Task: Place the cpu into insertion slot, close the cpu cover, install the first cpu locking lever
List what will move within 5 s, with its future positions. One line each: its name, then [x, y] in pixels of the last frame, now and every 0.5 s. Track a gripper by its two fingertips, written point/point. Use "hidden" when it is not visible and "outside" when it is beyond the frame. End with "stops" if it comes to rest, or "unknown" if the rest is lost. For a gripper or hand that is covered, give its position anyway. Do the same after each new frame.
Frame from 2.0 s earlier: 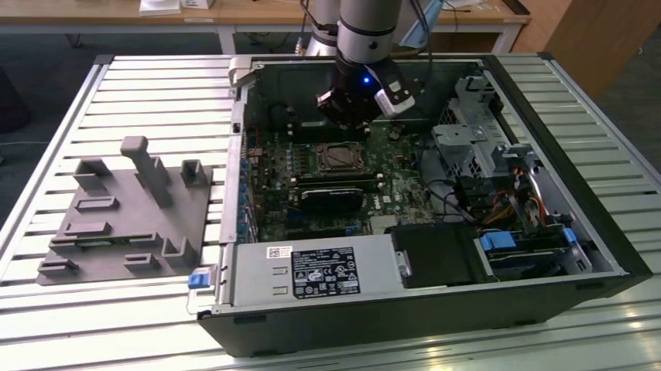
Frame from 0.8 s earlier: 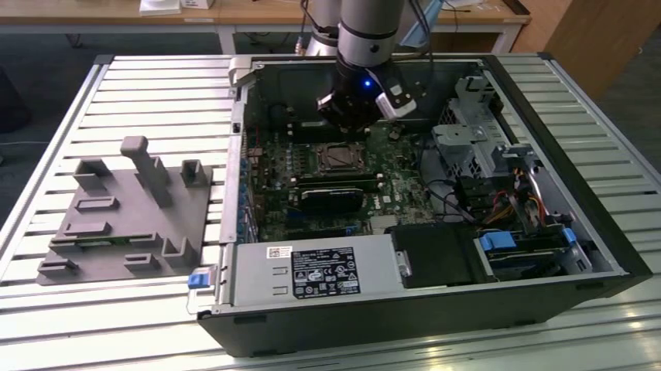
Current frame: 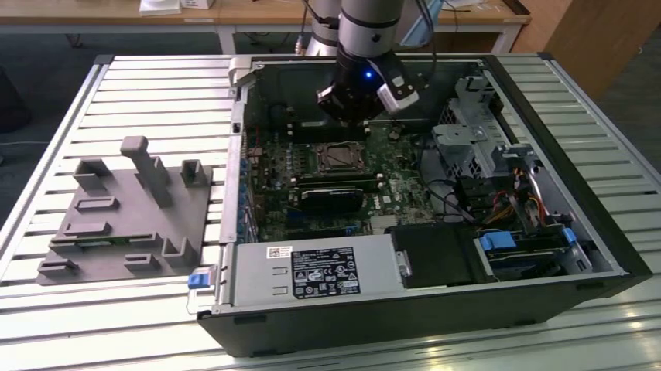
gripper: [349, 139]/[349, 139] [350, 134]/[350, 134] [350, 135]/[350, 135] [352, 142]/[352, 142] [352, 148]/[351, 148] [351, 149]/[351, 149] [352, 156]/[351, 156] [352, 160]/[352, 160] [352, 163]/[352, 163] [350, 167]/[350, 167] [338, 170]/[337, 170]

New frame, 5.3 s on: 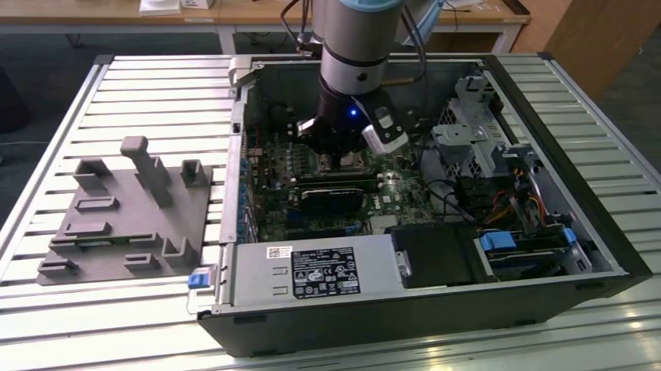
gripper: [334, 171]/[333, 171] [333, 171]/[333, 171] [328, 172]/[328, 172] [325, 174]/[325, 174] [324, 176]/[324, 176] [324, 174]/[323, 174] [323, 173]/[323, 173] [322, 175]/[322, 175] [321, 175]/[321, 175] stops

